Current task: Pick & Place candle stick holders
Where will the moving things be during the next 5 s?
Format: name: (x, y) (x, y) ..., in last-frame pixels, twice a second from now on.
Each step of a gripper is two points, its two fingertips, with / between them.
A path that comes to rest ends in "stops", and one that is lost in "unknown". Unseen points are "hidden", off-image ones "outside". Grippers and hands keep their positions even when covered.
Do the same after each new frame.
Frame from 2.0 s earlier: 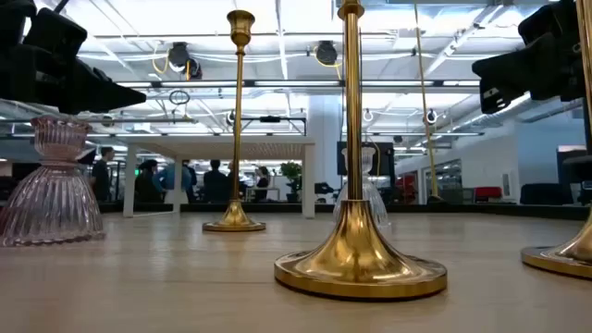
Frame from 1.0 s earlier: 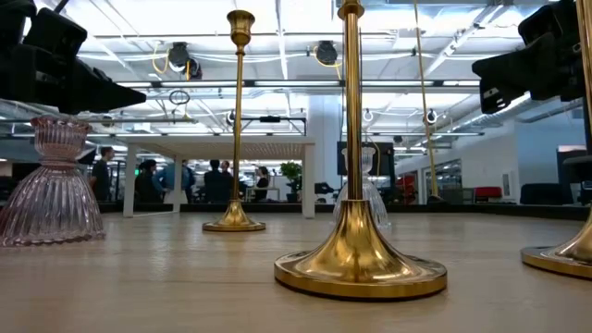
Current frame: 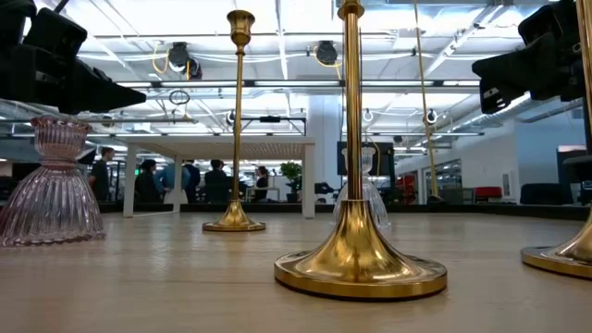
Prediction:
tall brass candlestick holder: (237, 122) (237, 122) (237, 122) (237, 122) (237, 122) (237, 122) (237, 122) (237, 122) (237, 122) (237, 120) (223, 44)
robot's left gripper: (145, 100)/(144, 100) (145, 100)/(144, 100) (145, 100)/(144, 100) (145, 100)/(144, 100) (147, 89)/(145, 88) (149, 64)/(147, 62) (164, 67)/(152, 52) (214, 82)/(206, 69) (250, 105)/(242, 94) (249, 92)/(248, 91) (226, 20)/(225, 19)
robot's right gripper: (477, 81)/(477, 81) (477, 81)/(477, 81) (477, 81)/(477, 81) (475, 71)/(475, 71) (474, 54)/(474, 54) (472, 56)/(472, 56) (466, 38)/(455, 46) (456, 45)/(445, 54) (454, 46)/(444, 55) stops

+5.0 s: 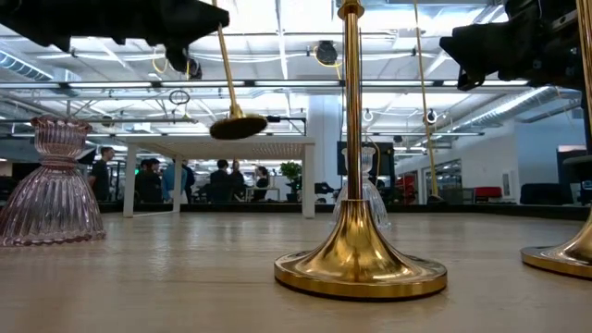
tall brass candlestick holder: (223, 44) (208, 39) (195, 41) (191, 73) (189, 82) (187, 91) stops
robot's left gripper: (226, 20)/(225, 19) (210, 12)/(210, 11) (196, 28)/(197, 28) (194, 63)/(194, 63) (187, 71)/(188, 70) (191, 88)/(192, 87) (187, 90)/(189, 90) (185, 92)/(191, 90) (172, 69)/(181, 65) (175, 22)/(178, 13) outside
robot's right gripper: (451, 49)/(442, 57) (442, 59)/(435, 65) (442, 59)/(435, 66) (442, 58)/(435, 65) (442, 58)/(435, 65) (442, 58)/(435, 65) (442, 59)/(435, 66) (442, 59)/(435, 65) (447, 52)/(433, 65) (448, 47)/(432, 62) (467, 12)/(439, 33)

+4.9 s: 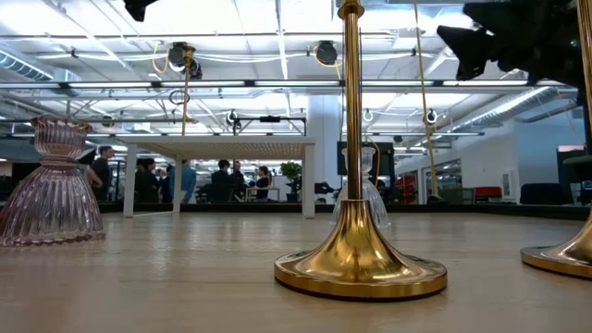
tall brass candlestick holder: (590, 88) (590, 88) (590, 88) (570, 77) (519, 49) (468, 22) (362, 4) (285, 13) (267, 39) (260, 67) (256, 87)
robot's left gripper: outside outside (200, 2)/outside outside outside outside outside outside stops
robot's right gripper: (464, 19)/(439, 38) outside/(474, 6) outside outside outside outside outside outside (253, 35)/(253, 35) (255, 63)/(255, 63) (256, 70)/(256, 71)

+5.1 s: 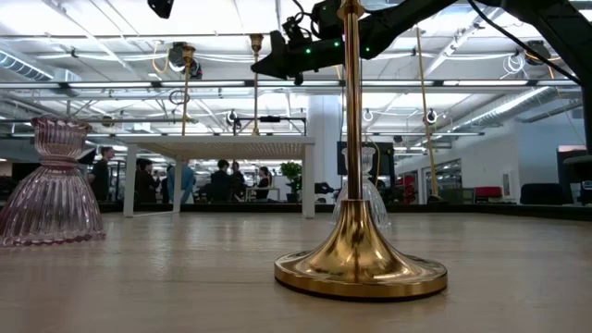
tall brass candlestick holder: (256, 88) (255, 92) (254, 93) (255, 93) (255, 93) (255, 93) (255, 93) (255, 92) (250, 89) (241, 80) (237, 87)
robot's left gripper: outside outside outside outside (230, 32)/(229, 23) (253, 72)/(263, 70) (248, 102)/(259, 103) (248, 103)/(257, 104) (248, 102)/(250, 102) (242, 89)/(242, 88) (237, 98)/(238, 98)
robot's right gripper: (256, 71)/(256, 71) (257, 76)/(258, 77) (255, 75)/(260, 80) (272, 57)/(278, 65) (316, 37)/(312, 48) (394, 0)/(375, 23) outside/(395, 19) outside/(395, 20) outside/(395, 20) outside/(394, 20) outside/(391, 10)

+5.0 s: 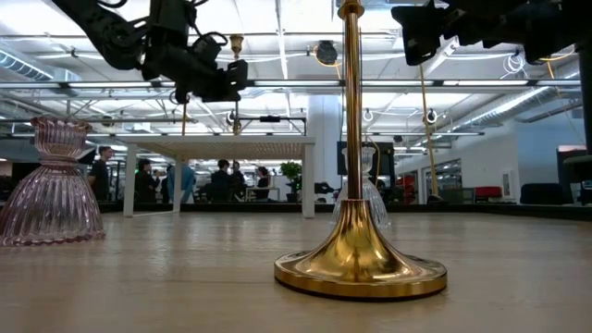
short brass candlestick holder: (356, 131) (356, 131) (356, 131) (356, 131) (355, 131) (354, 130) (345, 107) (306, 24) (285, 25) (282, 82) (281, 109)
robot's left gripper: (237, 98)/(238, 98) (234, 103)/(236, 103) (232, 106)/(236, 106) (227, 111)/(238, 110) (228, 97)/(241, 97) (209, 40)/(221, 36) (192, 3)/outside outside outside stops
robot's right gripper: outside/(391, 10) (415, 2)/(389, 27) outside/(389, 25) (411, 15)/(367, 53) (393, 17)/(340, 62) outside/(315, 34) (340, 29)/(324, 41) outside (283, 15)/(283, 16) (277, 84)/(277, 84) (278, 102)/(279, 102)

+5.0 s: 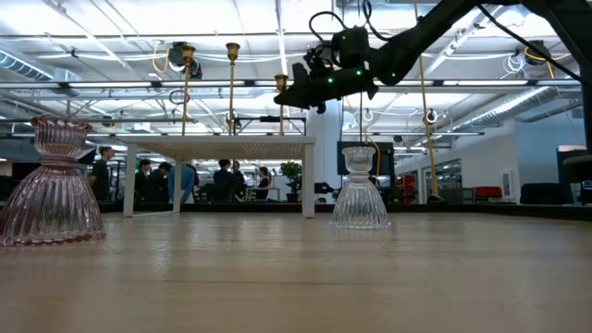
pink ribbed glass candle holder: (53, 181) (53, 181) (53, 181) (53, 181) (53, 181) (53, 181) (53, 181) (53, 181) (53, 181) (63, 166) (121, 107)
robot's left gripper: outside outside outside (149, 50)/(129, 35) (114, 86)/(68, 65) (88, 130)/(36, 108) (85, 151)/(25, 125) (93, 168)/(29, 149) (107, 176)/(60, 167) (112, 155)/(89, 148) (181, 77)/(176, 69)
robot's right gripper: (278, 102)/(279, 102) (277, 104)/(279, 106) (276, 108)/(282, 113) (278, 115)/(286, 121) (291, 106)/(299, 112) (310, 105)/(317, 110) (323, 89)/(330, 98) (320, 81)/(324, 93) (317, 73)/(320, 86) stops

